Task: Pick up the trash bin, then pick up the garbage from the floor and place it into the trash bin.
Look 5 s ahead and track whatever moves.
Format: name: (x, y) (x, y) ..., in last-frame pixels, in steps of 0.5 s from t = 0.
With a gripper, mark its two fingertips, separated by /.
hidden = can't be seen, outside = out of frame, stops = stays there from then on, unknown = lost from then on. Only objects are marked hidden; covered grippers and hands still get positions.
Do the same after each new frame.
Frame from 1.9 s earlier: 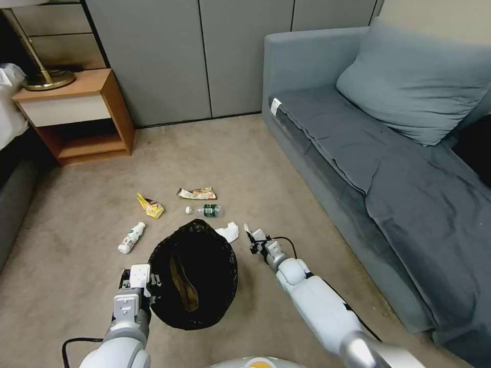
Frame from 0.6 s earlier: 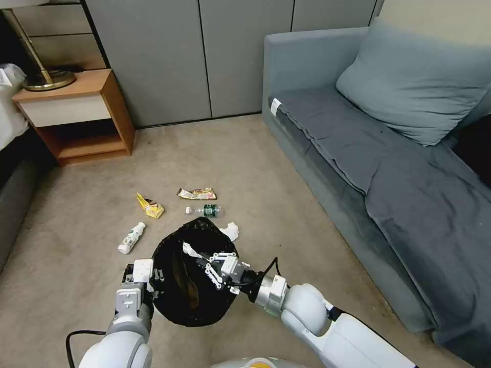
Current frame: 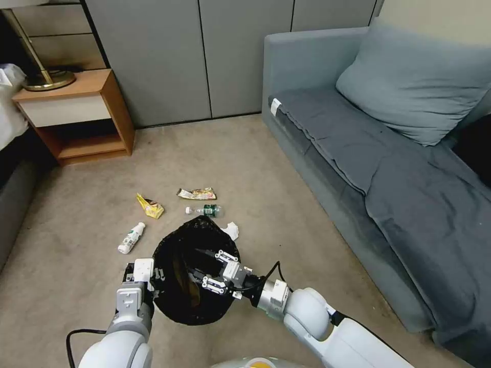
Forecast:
crushed red paper cup: hidden hidden hidden hidden hidden (239, 267) (268, 269) (273, 268) stops
white paper tissue: (215, 237) (215, 237) (215, 237) (220, 237) (233, 237) (253, 237) (288, 239) (293, 240) stops
clear plastic bottle with green label: (205, 211) (205, 211) (205, 211) (211, 210) (227, 208) (248, 206) (286, 209) (293, 210) stops
robot's right gripper: (195, 248)/(184, 266) (203, 242)/(182, 282) (231, 186)/(197, 220) (266, 209)/(232, 230) (269, 211)/(235, 230) (274, 207)/(240, 226) (274, 206)/(241, 226) (287, 213)/(260, 234) (295, 233)/(274, 251) (290, 242)/(270, 260) (282, 250)/(265, 265)

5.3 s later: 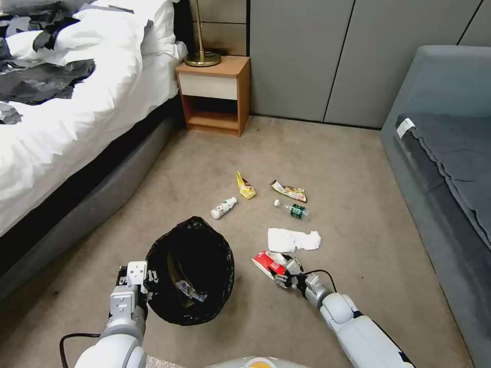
trash bin with black liner: (190, 271) (190, 272) (191, 272) (193, 271) (196, 272) (199, 273) (200, 273) (201, 273) (201, 272) (200, 268) (200, 267)
crushed red paper cup: (273, 268) (273, 268) (272, 259) (258, 228) (222, 232) (204, 259) (203, 273) (205, 285) (206, 293) (205, 289) (206, 288)
robot's left gripper: (149, 260)/(150, 260) (150, 261)/(151, 260) (150, 261)/(151, 261) (153, 260)/(154, 260) (156, 260)/(157, 260) (159, 260)/(160, 260) (163, 260)/(164, 260) (164, 260)/(165, 260) (159, 261)/(160, 261) (160, 256)/(161, 256) (159, 254)/(161, 254)
robot's right gripper: (280, 253)/(267, 265) (277, 254)/(274, 257) (276, 255)/(276, 255) (262, 213)/(262, 213) (221, 228)/(220, 228) (211, 254)/(211, 254) (206, 255)/(199, 267) (214, 246)/(195, 279) (268, 191)/(232, 216) (327, 219)/(289, 225) (339, 220)/(301, 225)

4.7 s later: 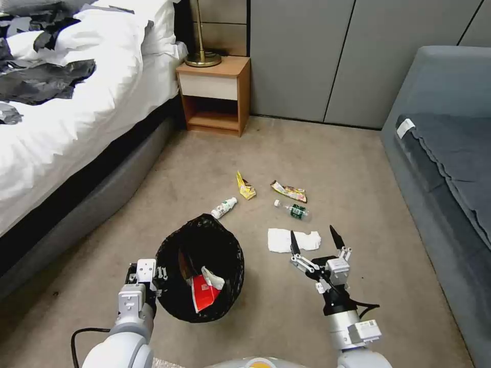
white paper tissue: (293, 240) (294, 243) (295, 249) (296, 259) (298, 268) stops
clear plastic bottle with green label: (293, 210) (293, 212) (294, 218) (296, 225) (298, 232) stops
robot's right gripper: (332, 225)/(294, 230) (342, 216)/(304, 221) (340, 213)/(304, 218) (334, 208)/(298, 215) (335, 202)/(298, 210) (326, 216)/(294, 226) (318, 244)/(290, 256) (317, 260)/(292, 273) (320, 269)/(295, 281) (308, 264)/(284, 274) (306, 267)/(284, 274)

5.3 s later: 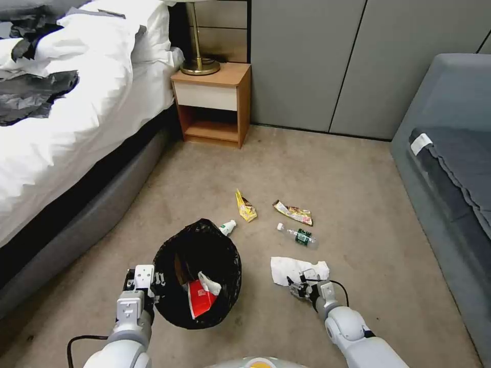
white paper tissue: (299, 271) (300, 270) (295, 264) (243, 217) (217, 244) (207, 261) (208, 273) (208, 284) stops
robot's right gripper: (305, 271)/(287, 277) (299, 270)/(294, 271) (291, 257)/(291, 257) (245, 215)/(245, 215) (217, 243)/(216, 243) (219, 259)/(219, 259) (215, 252)/(206, 266) (225, 244)/(203, 278) (282, 185)/(242, 207) (335, 211)/(296, 219) (341, 214)/(303, 220)

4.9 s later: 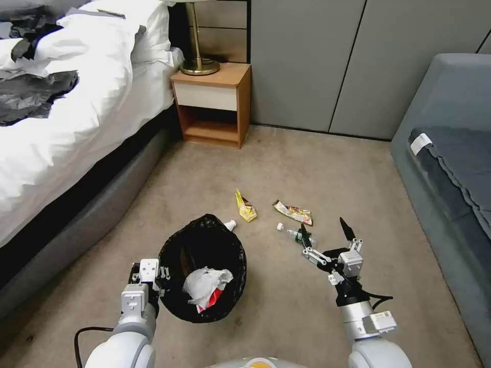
clear plastic bottle with green label: (298, 235) (301, 252) (303, 269) (304, 273) (305, 277) (306, 281) (306, 281) (306, 281) (306, 279) (305, 263) (281, 227)
robot's right gripper: (341, 216)/(303, 222) (344, 207)/(306, 213) (349, 198)/(311, 204) (349, 188)/(312, 200) (318, 211)/(296, 238) (307, 250)/(295, 278) (311, 257)/(299, 283) (306, 261)/(294, 283) (298, 266)/(289, 281) (299, 259)/(297, 263) (281, 202)/(278, 206)

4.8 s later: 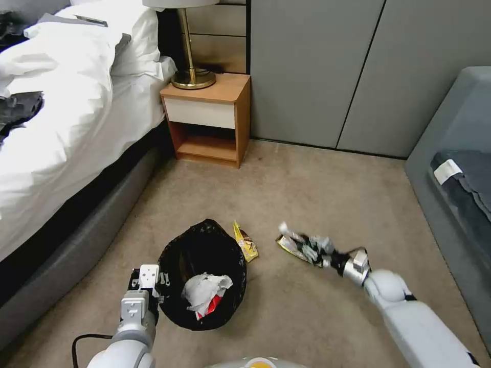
clear plastic bottle with green label: (302, 242) (249, 204) (196, 255) (203, 264) (197, 276) (191, 287) (186, 288) stops
robot's right gripper: (292, 226)/(289, 230) (232, 196)/(227, 202) (190, 244)/(186, 250) (198, 253)/(195, 259) (211, 242)/(196, 268) (225, 210)/(199, 246) (284, 177)/(244, 202) (326, 208)/(288, 217) (338, 204)/(300, 211) (346, 196)/(308, 205) (361, 181)/(326, 198)

